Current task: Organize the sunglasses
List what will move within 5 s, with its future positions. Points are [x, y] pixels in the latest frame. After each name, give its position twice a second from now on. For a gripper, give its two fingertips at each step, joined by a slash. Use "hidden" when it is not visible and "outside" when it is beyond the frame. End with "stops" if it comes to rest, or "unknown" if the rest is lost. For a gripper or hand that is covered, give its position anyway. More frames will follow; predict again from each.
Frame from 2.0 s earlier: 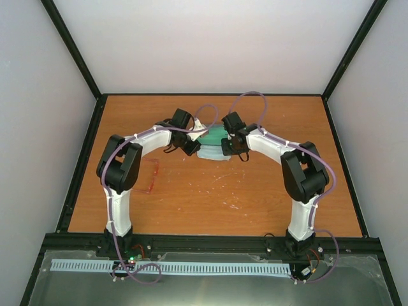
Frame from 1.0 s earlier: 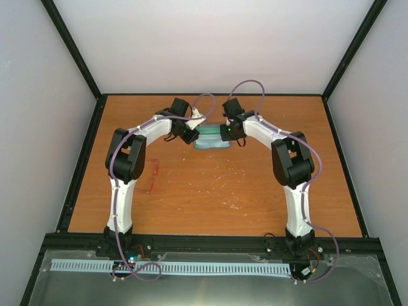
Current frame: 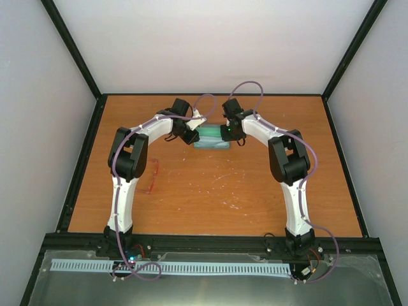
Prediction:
red translucent sunglasses: [146, 176] [146, 176] [146, 176] [146, 176] [146, 176] [146, 176] [152, 175] [161, 171] stops
robot's left gripper: [195, 138]/[198, 140] [190, 137]/[199, 145] [187, 135]/[195, 143] [149, 144]/[155, 157] [140, 164]/[142, 168] [149, 176]/[150, 179] [158, 176]/[159, 179] [164, 159]/[167, 167] [144, 149]/[148, 154] [140, 149]/[144, 154] [138, 151]/[141, 156]
robot's right gripper: [227, 138]/[230, 137] [231, 138]/[235, 137] [231, 131]/[240, 130] [213, 144]/[220, 141] [175, 162]/[183, 160] [175, 165]/[183, 163] [178, 161]/[187, 159] [180, 162]/[189, 159] [174, 162]/[182, 157] [164, 169]/[172, 163] [165, 173]/[172, 167]

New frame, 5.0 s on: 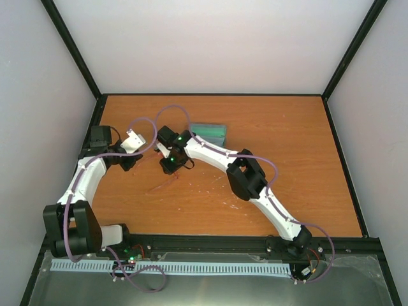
red translucent sunglasses: [162, 171] [164, 168] [175, 160] [178, 147] [171, 138] [178, 126] [207, 120] [202, 116] [202, 129] [207, 142] [208, 136]
robot's left gripper: [137, 152]/[141, 156] [137, 153]/[141, 157] [142, 136]/[146, 139] [159, 113]/[162, 116] [168, 115]/[170, 117] [165, 111]/[171, 117] [174, 104]/[176, 108] [194, 126]/[195, 130] [197, 120]/[198, 125] [200, 114]/[202, 125] [198, 109]/[201, 125]
robot's right gripper: [165, 173]/[172, 168] [168, 169]/[169, 168] [187, 159]/[188, 159] [180, 156]/[181, 156] [171, 139]/[172, 139] [174, 134]/[175, 134] [210, 126]/[212, 126] [200, 118]/[201, 118] [198, 131]/[199, 131] [199, 141]/[200, 141] [203, 139]/[204, 139]

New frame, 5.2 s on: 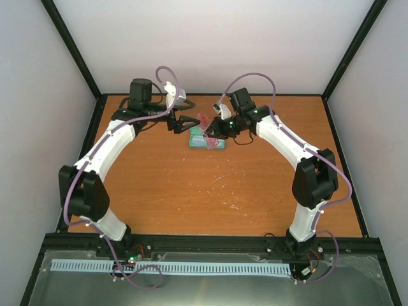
red translucent sunglasses: [208, 131] [237, 162] [247, 177] [248, 177] [250, 177] [251, 177] [251, 177] [251, 176] [249, 175] [243, 158] [237, 142]
robot's left gripper: [195, 106]/[199, 122] [189, 115]/[194, 130] [187, 118]/[193, 133] [187, 119]/[193, 134] [187, 119]/[193, 134] [187, 120]/[193, 135] [186, 121]/[193, 135] [186, 121]/[192, 135] [186, 121]/[192, 135] [180, 114]/[183, 120] [182, 103]/[185, 106]
robot's right gripper: [205, 135]/[206, 135] [233, 165]/[235, 165] [249, 178]/[251, 178] [252, 177]/[259, 178] [245, 164]/[262, 168] [241, 170]/[260, 174] [239, 174]/[257, 176] [242, 175]/[256, 176] [246, 174]/[252, 174] [237, 157]/[242, 159] [234, 141]/[239, 144]

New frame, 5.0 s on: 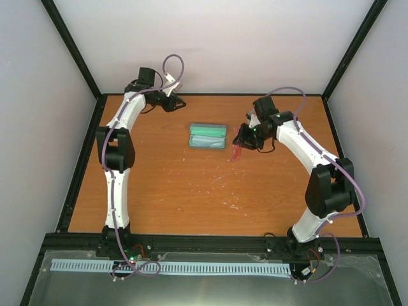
light blue cleaning cloth: [207, 142] [207, 142] [208, 142] [208, 142] [208, 142] [209, 143] [211, 143] [214, 143] [217, 143] stops
grey glasses case with green lining: [207, 136] [208, 136] [208, 136] [208, 136] [208, 136] [208, 137] [210, 138] [213, 139] stops
red translucent sunglasses: [237, 143] [236, 138] [235, 138] [235, 139] [237, 139] [239, 142] [234, 141] [227, 141] [220, 140] stops
robot's left gripper: [182, 102]/[185, 105] [185, 128]/[188, 131] [188, 132]/[191, 135] [183, 132]/[183, 133] [185, 121]/[188, 123] [193, 124]/[196, 126] [196, 142]/[199, 143] [200, 141]/[202, 142] stops
robot's right gripper: [234, 143]/[239, 145] [233, 137]/[237, 139] [233, 136]/[238, 139] [233, 138]/[237, 140] [236, 135]/[240, 137] [238, 138]/[241, 140] [237, 138]/[240, 141] [229, 137]/[232, 139] [217, 139]/[220, 141] [214, 135]/[217, 137] [212, 141]/[217, 144]

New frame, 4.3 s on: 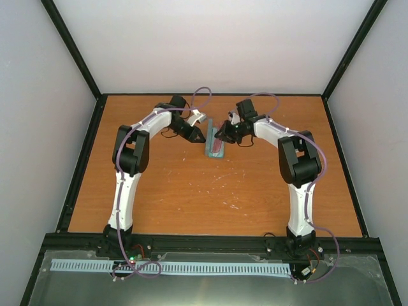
robot's right gripper: [215, 137]/[218, 139] [213, 140]/[217, 142] [211, 141]/[219, 145] [212, 140]/[221, 144] [218, 133]/[224, 135] [219, 155]/[219, 155] [218, 156]/[218, 156] [225, 137]/[227, 138] [229, 144]/[229, 145] [226, 145]/[227, 145] [226, 145]/[226, 146]

